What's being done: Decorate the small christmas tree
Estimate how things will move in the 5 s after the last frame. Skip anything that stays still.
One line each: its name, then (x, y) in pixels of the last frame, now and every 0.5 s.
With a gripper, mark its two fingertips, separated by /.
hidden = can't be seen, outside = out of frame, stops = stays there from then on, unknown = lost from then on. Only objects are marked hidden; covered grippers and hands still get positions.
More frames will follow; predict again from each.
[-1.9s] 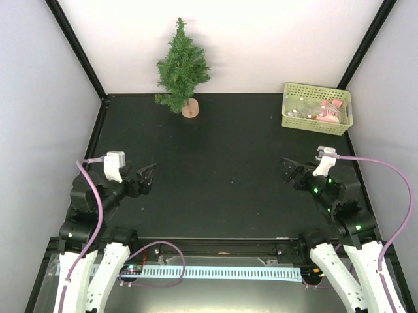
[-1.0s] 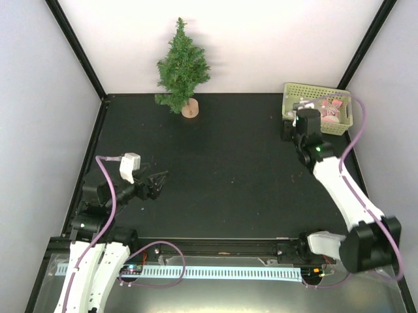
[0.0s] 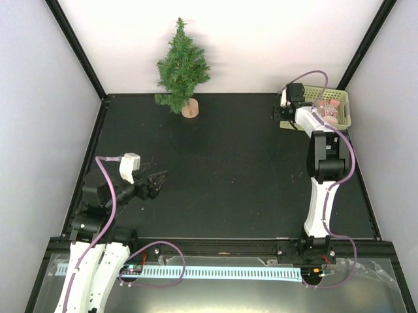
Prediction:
small green Christmas tree: (182, 72) (182, 72) (182, 72) (182, 72) (182, 72) (182, 72) (182, 72) (182, 72) (182, 72) (178, 86) (173, 104)
light green plastic basket: (315, 108) (290, 120) (301, 146) (306, 152) (306, 153) (305, 153) (297, 157) stops
string of white ball lights: hidden (277, 122) (287, 153) (291, 160) (291, 160) (289, 161) (283, 168) stops
robot's left gripper: (149, 164)/(167, 173) (149, 165)/(167, 173) (149, 165)/(167, 173) (149, 165)/(167, 173) (150, 165)/(167, 172) (149, 165)/(167, 172) (150, 162)/(166, 167) (162, 124)/(175, 126) (165, 45)/(184, 49) (176, 39)/(188, 41) (183, 47)/(185, 48)
robot's right gripper: (276, 114)/(282, 113) (260, 137)/(266, 137) (272, 166)/(281, 167) (271, 167)/(284, 168) (259, 137)/(273, 141) (251, 145)/(265, 147) (253, 168)/(267, 169) (259, 157)/(277, 155) (259, 153)/(276, 150) (257, 148)/(274, 144) (256, 149)/(272, 145)

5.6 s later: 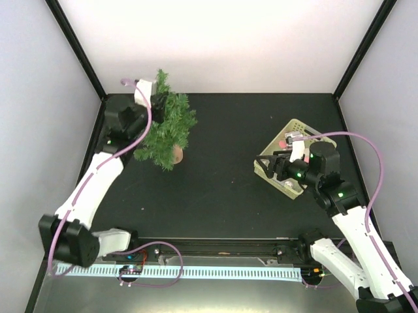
small green Christmas tree: (167, 126) (166, 137) (172, 136) (180, 129) (181, 126) stops
robot's left gripper: (164, 91)/(166, 92) (159, 107)/(161, 108) (165, 104)/(167, 104) (179, 95)/(181, 96) (173, 90)/(187, 99) (145, 106)/(170, 118) (156, 160)/(172, 169) (154, 167)/(173, 180) stops
robot's right gripper: (257, 158)/(273, 153) (258, 164)/(274, 160) (258, 165)/(273, 161) (258, 165)/(274, 162) (257, 166)/(273, 162) (261, 146)/(283, 145) (274, 143)/(295, 146) (288, 149)/(299, 151) (290, 160)/(299, 164) (292, 163)/(300, 169) (298, 157)/(305, 166)

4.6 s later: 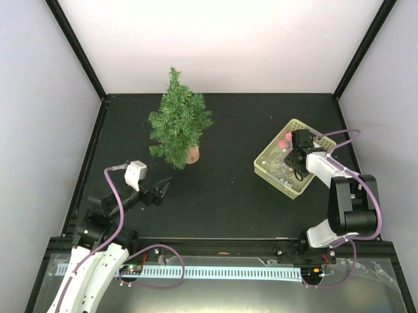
string of white ball lights: (281, 170) (281, 170) (281, 170) (281, 170) (282, 169) (285, 161) (292, 146) (284, 142) (254, 179) (232, 193) (232, 193)
robot's left gripper: (151, 166)/(171, 179) (152, 166)/(171, 179) (152, 166)/(172, 179) (152, 166)/(172, 179) (151, 166)/(172, 179) (146, 163)/(168, 173) (156, 155)/(172, 169) (168, 152)/(178, 170) (172, 155)/(181, 171) (173, 164)/(182, 178) (172, 171)/(182, 186)
robot's right gripper: (293, 161)/(301, 168) (297, 160)/(304, 169) (296, 162)/(302, 173) (293, 163)/(299, 173) (302, 165)/(302, 165) (313, 119)/(313, 119) (328, 58)/(328, 58) (343, 14)/(343, 14) (247, 97)/(247, 97) (215, 164)/(220, 163) (248, 160)/(260, 164)

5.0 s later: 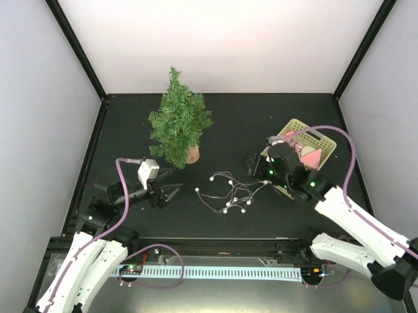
string of white ball lights: (233, 193) (232, 193) (231, 193) (231, 193) (231, 193) (234, 192) (260, 183) (257, 187) (240, 199) (235, 207) (235, 207)
robot's right gripper: (244, 160)/(257, 163) (260, 177)/(268, 183) (259, 179)/(266, 185) (260, 178)/(266, 184) (261, 179)/(266, 183) (266, 174)/(266, 174) (277, 129)/(277, 129) (249, 112)/(249, 112) (200, 153)/(200, 153) (205, 175)/(214, 172) (278, 146)/(287, 155)

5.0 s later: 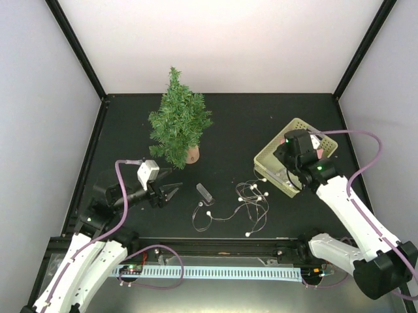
string of white ball lights: (235, 207) (235, 207) (235, 207) (235, 207) (240, 202) (242, 197) (230, 196) (227, 199) stops
robot's left gripper: (171, 170)/(182, 185) (171, 170)/(182, 186) (170, 170)/(181, 185) (169, 169)/(180, 184) (169, 169)/(180, 183) (163, 146)/(175, 164) (175, 137)/(180, 160) (189, 149)/(188, 165) (192, 156)/(192, 165) (193, 158)/(193, 161) (192, 155)/(193, 158)
robot's right gripper: (279, 146)/(287, 155) (283, 165)/(287, 173) (276, 165)/(280, 173) (273, 168)/(275, 171) (290, 135)/(290, 135) (277, 99)/(277, 99) (226, 138)/(226, 138) (205, 157)/(205, 157) (199, 159)/(199, 159) (199, 160)/(199, 159) (206, 183)/(206, 169)

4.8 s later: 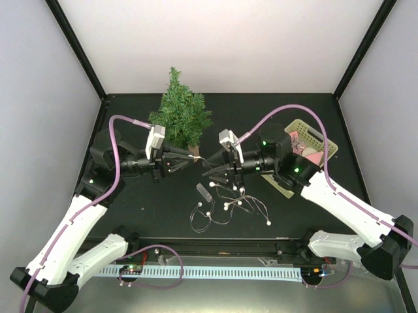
string of white ball lights: (227, 200) (226, 200) (224, 194) (221, 189) (219, 184) (218, 182) (217, 183) (217, 184) stops
robot's left gripper: (193, 156)/(193, 159) (191, 151)/(191, 154) (184, 132)/(185, 135) (162, 94)/(165, 95) (156, 78)/(159, 79) (157, 69)/(160, 70) (160, 72)/(163, 72) (161, 76)/(164, 76) (165, 85)/(168, 86) (166, 88)/(169, 89) (161, 95)/(167, 98)
robot's right gripper: (204, 177)/(203, 164) (204, 185)/(205, 173) (210, 152)/(210, 152) (197, 96)/(197, 96) (187, 73)/(187, 73) (183, 63)/(183, 63) (186, 71)/(186, 71) (187, 73)/(187, 73) (189, 84)/(190, 82) (184, 97)/(188, 94) (182, 97)/(185, 95)

